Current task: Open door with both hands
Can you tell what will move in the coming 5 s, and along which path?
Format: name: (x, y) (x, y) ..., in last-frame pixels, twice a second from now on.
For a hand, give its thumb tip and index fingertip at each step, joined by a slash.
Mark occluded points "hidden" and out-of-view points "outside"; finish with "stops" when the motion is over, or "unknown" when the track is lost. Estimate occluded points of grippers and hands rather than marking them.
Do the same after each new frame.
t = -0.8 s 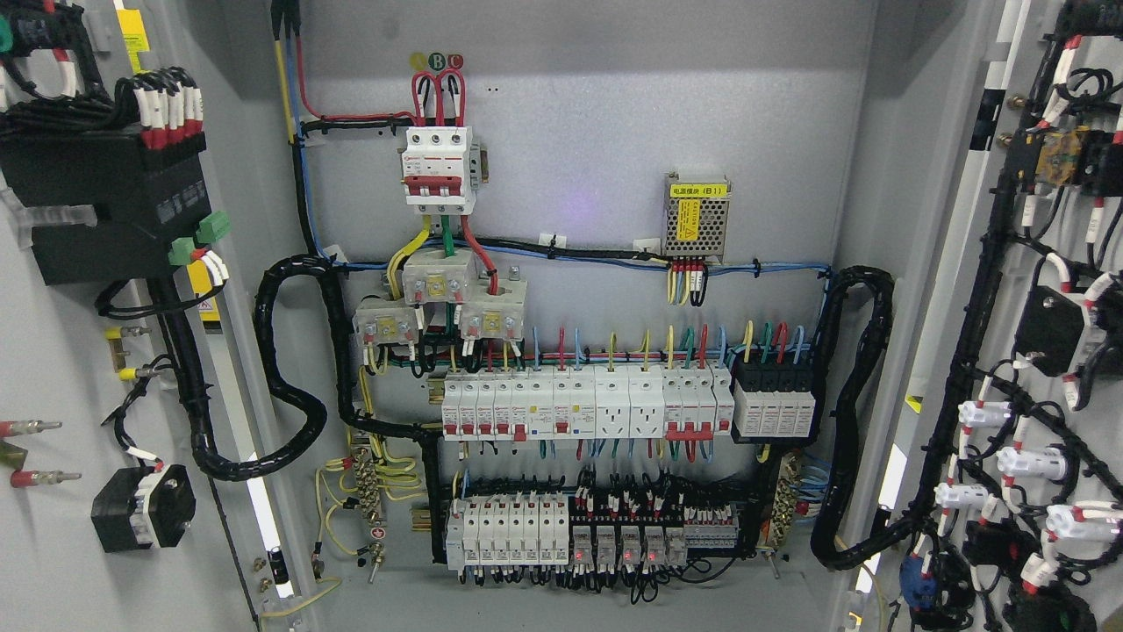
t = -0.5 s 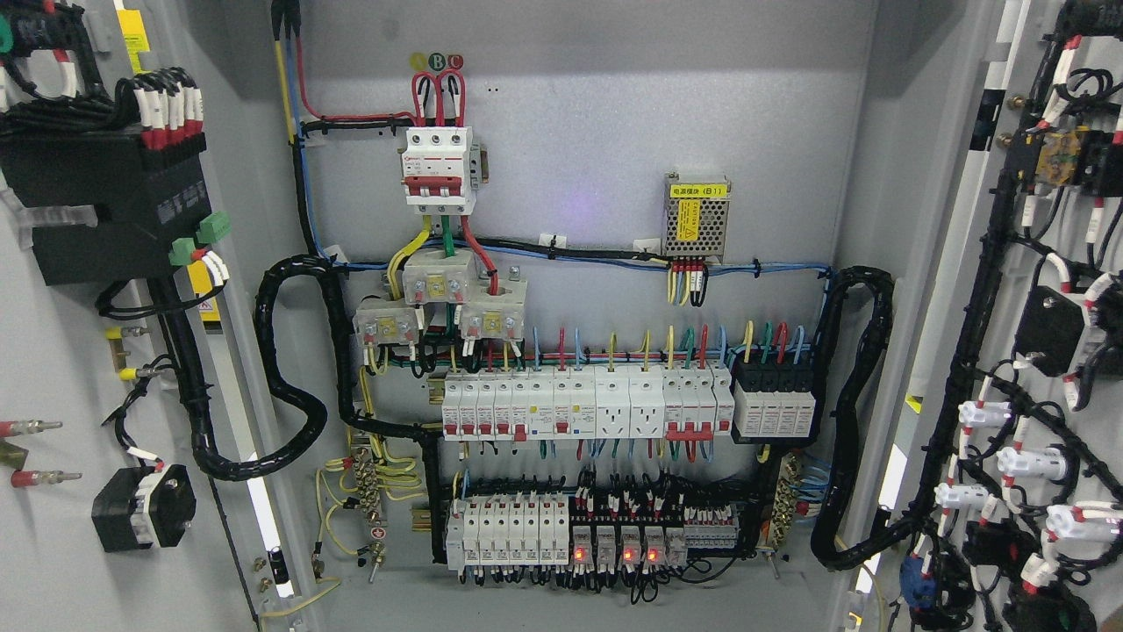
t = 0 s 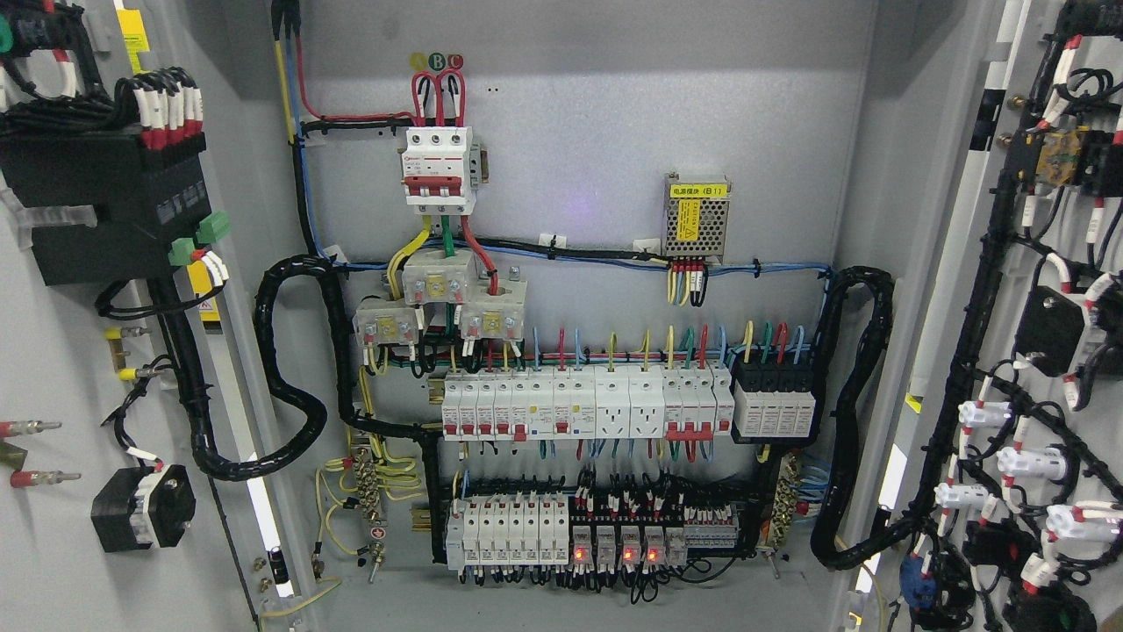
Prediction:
grey cabinet door with black module: (100, 351) (100, 351) (98, 352) (94, 354) (92, 356) (90, 358) (87, 361) stops
right robot hand: outside (839, 630)/(846, 611) (856, 630)/(864, 608) (890, 630)/(901, 601) (928, 630)/(941, 597) (967, 630)/(979, 595) (993, 630)/(1005, 599) (1022, 630)/(1034, 603) (1060, 630)/(1071, 617) outside outside

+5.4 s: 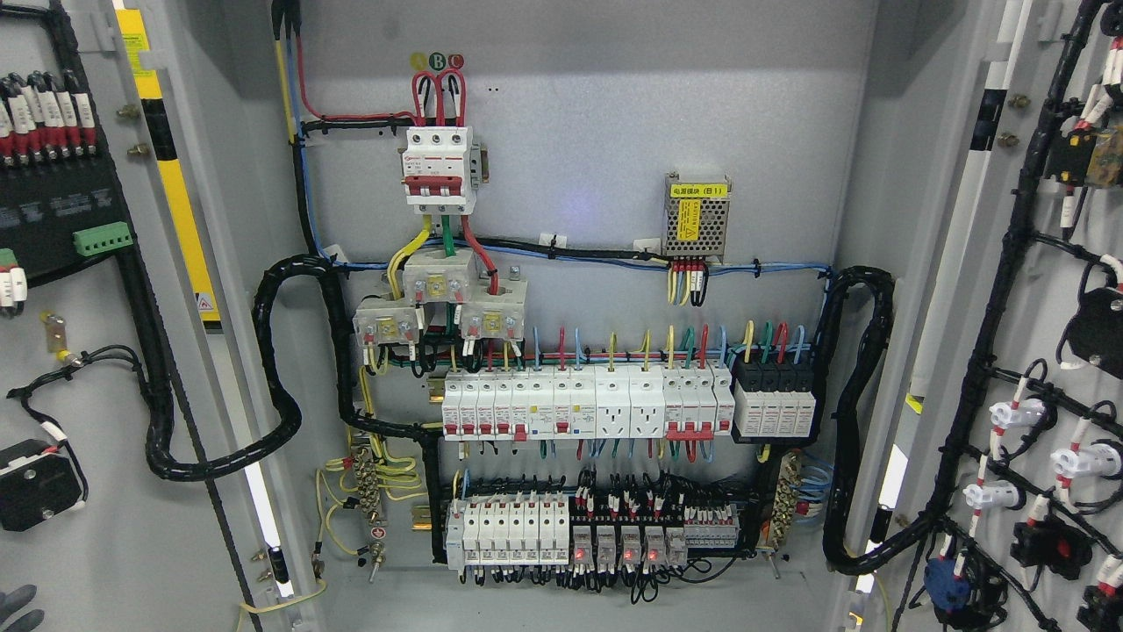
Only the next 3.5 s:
left robot hand: (49, 630)/(40, 614) (102, 630)/(94, 617) outside outside outside outside outside outside

